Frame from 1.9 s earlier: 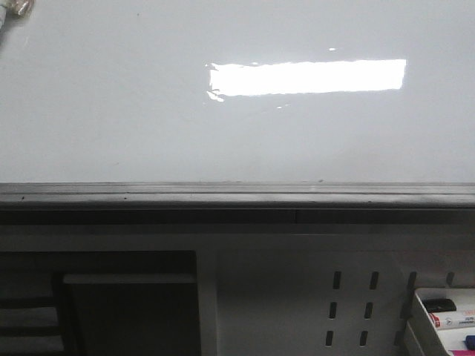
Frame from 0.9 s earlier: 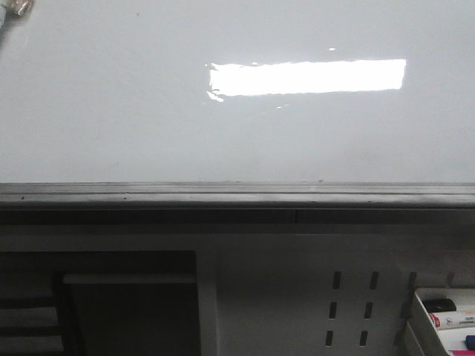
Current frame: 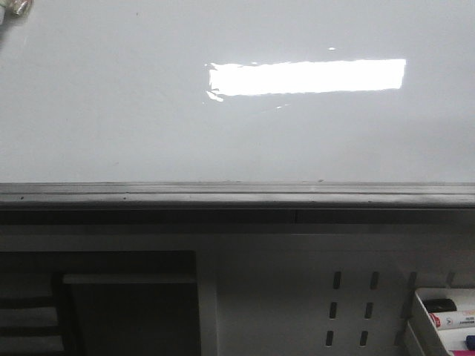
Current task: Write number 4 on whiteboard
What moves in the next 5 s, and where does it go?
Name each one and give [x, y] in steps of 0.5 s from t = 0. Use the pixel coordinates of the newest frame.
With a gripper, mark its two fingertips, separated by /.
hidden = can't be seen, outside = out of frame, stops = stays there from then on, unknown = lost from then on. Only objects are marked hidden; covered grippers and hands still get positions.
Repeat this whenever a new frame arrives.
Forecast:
white marker with taped magnet: [10, 7] [9, 6] [9, 7] [9, 7] [7, 5] [43, 7] [148, 15] [219, 23] [239, 30] [258, 38] [266, 33]
left gripper: outside outside outside [28, 5]/[3, 4] [23, 7]/[4, 9] [56, 7]/[41, 11] [166, 19]/[147, 18] [239, 30]/[217, 26] [257, 41]/[233, 36] [275, 52]/[250, 46] outside

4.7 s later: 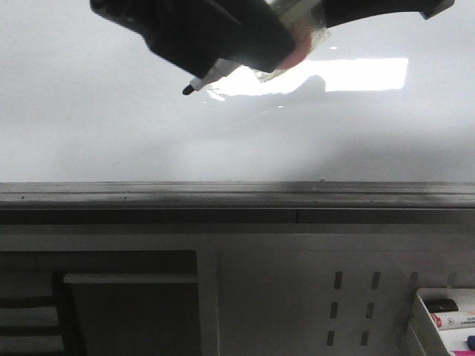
white marker with taped magnet: [266, 41] [267, 28] [268, 14] [266, 3] [251, 1] [233, 36] [272, 26] [282, 42] [258, 64] [248, 38] [239, 13]
left gripper: [282, 56]/[256, 50] outside outside outside outside outside outside outside outside outside [239, 18]/[215, 13]
right gripper: [324, 19]/[312, 6] outside outside outside outside [229, 39]/[224, 22] outside outside [267, 64]/[262, 44] outside outside

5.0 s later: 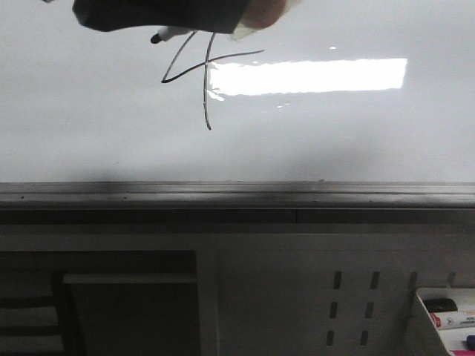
white marker with taped magnet: [239, 13] [239, 13] [239, 19] hidden [71, 41] [74, 41] [71, 45] [65, 49] stops
left gripper: [239, 18]/[215, 13] [237, 22]/[217, 18] [235, 30]/[214, 24] outside [84, 47]/[53, 53] [87, 48]/[56, 54] [92, 33]/[57, 38] outside outside outside outside

